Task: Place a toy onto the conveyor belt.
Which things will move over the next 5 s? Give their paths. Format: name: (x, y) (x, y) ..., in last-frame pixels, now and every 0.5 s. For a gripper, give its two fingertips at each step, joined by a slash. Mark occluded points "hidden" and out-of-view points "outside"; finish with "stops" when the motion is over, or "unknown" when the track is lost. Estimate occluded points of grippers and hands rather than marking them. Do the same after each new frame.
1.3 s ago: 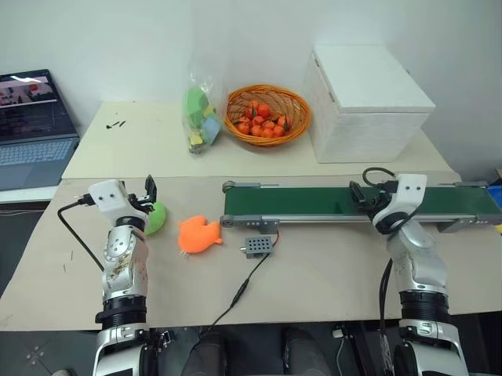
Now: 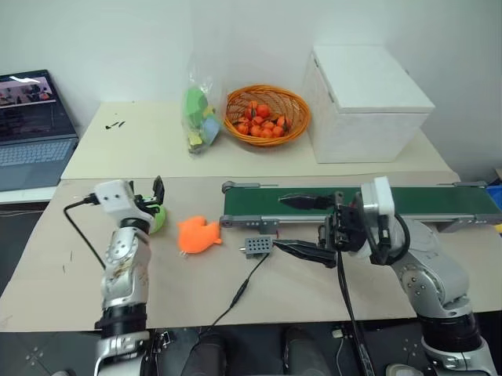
green plush toy: (147, 215) (147, 215) (147, 215) (147, 215) (147, 215) (147, 215) (147, 215) (148, 215) (144, 193) (235, 190) (248, 194)
left gripper: (132, 181)/(159, 176) (125, 210)/(143, 204) (114, 214)/(135, 211) (100, 191)/(137, 192) (116, 201)/(150, 203) (132, 210)/(163, 214) (132, 210)/(163, 212) (141, 211)/(155, 211) (138, 190)/(149, 189) (228, 183)/(238, 195) (245, 181)/(255, 204)
right gripper: (273, 242)/(278, 200) (275, 241)/(281, 202) (275, 238)/(282, 203) (274, 237)/(285, 204) (277, 242)/(287, 209) (279, 246)/(290, 215) (280, 249)/(290, 221) (280, 248)/(291, 219) (281, 247)/(292, 219) (282, 244)/(293, 218) (286, 242)/(298, 216)

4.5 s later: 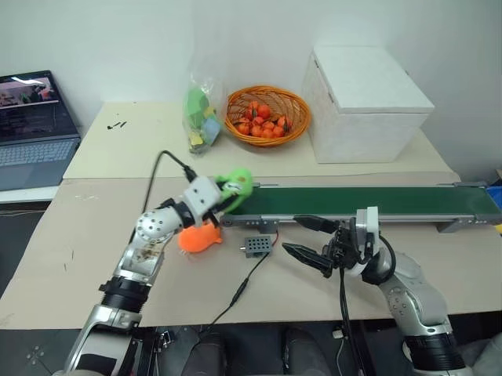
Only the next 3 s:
green plush toy: (235, 190) (248, 194) (257, 190) (296, 190) (336, 190) (376, 190) (414, 189)
left gripper: (228, 183)/(238, 195) (245, 181)/(255, 204) (246, 163)/(263, 192) (224, 165)/(244, 191) (225, 187)/(241, 214) (230, 198)/(243, 225) (237, 197)/(248, 227)

